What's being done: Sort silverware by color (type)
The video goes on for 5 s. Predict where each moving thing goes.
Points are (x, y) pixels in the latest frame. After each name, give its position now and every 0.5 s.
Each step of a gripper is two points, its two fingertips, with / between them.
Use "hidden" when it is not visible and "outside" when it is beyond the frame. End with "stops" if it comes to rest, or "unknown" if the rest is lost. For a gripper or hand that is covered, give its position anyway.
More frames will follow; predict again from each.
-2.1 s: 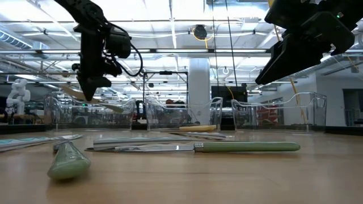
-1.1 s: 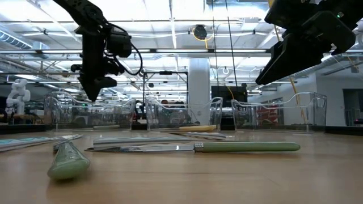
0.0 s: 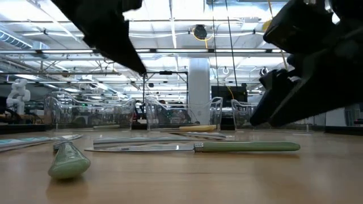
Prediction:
green-handled knife: (196, 147) (197, 149) (199, 150) (200, 151) (201, 151) (208, 153) (211, 153) (219, 153) (225, 153) (226, 154) (225, 146)
robot's left gripper: (146, 73)/(146, 72) (174, 107)/(172, 108) (152, 145)/(150, 148) (149, 143)/(147, 146) (126, 138)/(121, 142) (126, 157)/(121, 162) (125, 134)/(120, 137) (119, 161)/(114, 166) (130, 161)/(124, 165) (163, 98)/(159, 96) (226, 79)/(231, 76)
robot's right gripper: (268, 131)/(250, 128) (279, 140)/(257, 136) (285, 142)/(261, 138) (289, 133)/(262, 132) (301, 130)/(270, 130) (311, 127)/(274, 128) (313, 134)/(274, 135) (310, 168)/(268, 154) (297, 182)/(283, 173) (292, 177)/(285, 172) (283, 158)/(279, 155)

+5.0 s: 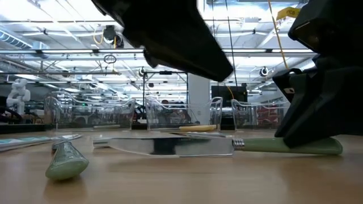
green-handled knife: (225, 146) (224, 146) (224, 145) (220, 139) (215, 130) (211, 130) (209, 130) (209, 130) (208, 130) (207, 129) (203, 122)
robot's left gripper: (226, 79)/(231, 76) (234, 114)/(254, 109) (232, 150)/(250, 152) (238, 153)/(240, 154) (236, 130)/(238, 131) (231, 133)/(233, 134) (236, 124)/(247, 126) (216, 136)/(225, 140) (240, 122)/(252, 123) (238, 142)/(256, 149) (236, 138)/(238, 139)
robot's right gripper: (283, 158)/(279, 155) (284, 158)/(280, 156) (284, 157)/(280, 155) (287, 149)/(281, 147) (308, 160)/(287, 154) (298, 160)/(295, 159) (295, 159)/(292, 157) (295, 158)/(292, 157) (295, 158)/(292, 157) (296, 159)/(292, 158) (288, 151)/(281, 147)

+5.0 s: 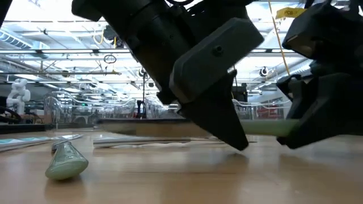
green-handled knife: (205, 128) (164, 48) (124, 7) (98, 37) (91, 62) (94, 82) (89, 97) (89, 103) (89, 103) (90, 107) (91, 120)
robot's left gripper: (238, 141)/(240, 143) (188, 61)/(189, 61) (153, 18)/(154, 17) (115, 49)/(116, 49) (111, 69)/(112, 69) (105, 89)/(107, 89) (97, 105)/(98, 106) (95, 110)/(97, 111) stops
robot's right gripper: (288, 152)/(282, 149) (299, 148)/(281, 137) (292, 143)/(275, 131) (276, 137)/(263, 125) (243, 120)/(234, 110) (243, 120)/(235, 110) (248, 122)/(238, 113) stops

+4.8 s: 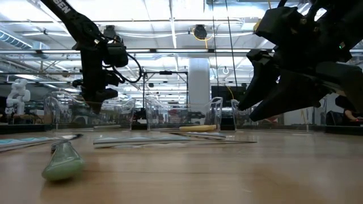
green-handled knife: (91, 116) (91, 129) stops
green-handled knife: (64, 160) (64, 160) (64, 160) (64, 160) (64, 160) (64, 160) (65, 160) (85, 156) (117, 148) (124, 147) (123, 147)
robot's left gripper: (94, 111)/(97, 113) (99, 110)/(103, 112) (110, 97)/(113, 99) (118, 77)/(122, 77) (119, 63)/(119, 63) (115, 47)/(109, 41) (65, 116)/(40, 121) (111, 144)/(94, 156) (156, 116)/(151, 122) (74, 116)/(56, 124) (82, 133)/(67, 141)
robot's right gripper: (247, 122)/(238, 113) (248, 122)/(238, 113) (247, 122)/(238, 113) (244, 119)/(236, 111) (237, 103)/(233, 103) (253, 81)/(245, 88) (262, 98)/(247, 108) (267, 80)/(245, 100) (243, 119)/(233, 122) (193, 143)/(193, 137) (170, 135)/(182, 127)

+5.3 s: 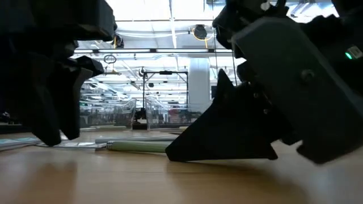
green-handled knife: (123, 147) (111, 145) (103, 143) (101, 143) (100, 143) (98, 143) (96, 143) (92, 144) (103, 137) (121, 84) (131, 24)
robot's left gripper: (77, 138)/(59, 145) (85, 127)/(68, 134) (100, 120)/(85, 126) (124, 122)/(112, 124) (124, 153)/(114, 161) (136, 123)/(130, 127) (127, 142)/(118, 150) (123, 156)/(119, 160) (129, 150)/(126, 152) (165, 93)/(163, 94) outside
robot's right gripper: (170, 163)/(183, 155) (183, 178)/(186, 174) (184, 180)/(186, 177) (184, 182)/(186, 178) (177, 176)/(179, 173) (176, 175)/(177, 172) (177, 176)/(179, 173) (176, 175)/(177, 172) (184, 148)/(187, 142) (252, 93)/(244, 89) (287, 73)/(271, 70)

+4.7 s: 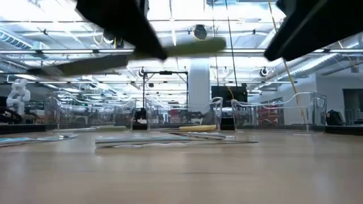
green-handled knife: (128, 58) (133, 1) (122, 28) (99, 51) (94, 76) (89, 91) (86, 98) (91, 112) (90, 127) stops
robot's left gripper: (166, 58)/(165, 58) outside (146, 31)/(147, 31) (120, 55)/(121, 55) (107, 85)/(109, 85) (105, 92)/(107, 93) (102, 98)/(103, 99) (106, 100)/(108, 101) (114, 103)/(116, 105) (127, 81)/(129, 81) (125, 61)/(124, 57)
robot's right gripper: (277, 66)/(264, 66) (291, 85)/(274, 79) (290, 105)/(275, 96) (282, 111)/(268, 99) (268, 110)/(258, 99) (268, 110)/(258, 99) (268, 110)/(258, 99) (267, 110)/(258, 99) (268, 110)/(258, 99) (261, 107)/(252, 97) (253, 100)/(246, 93)

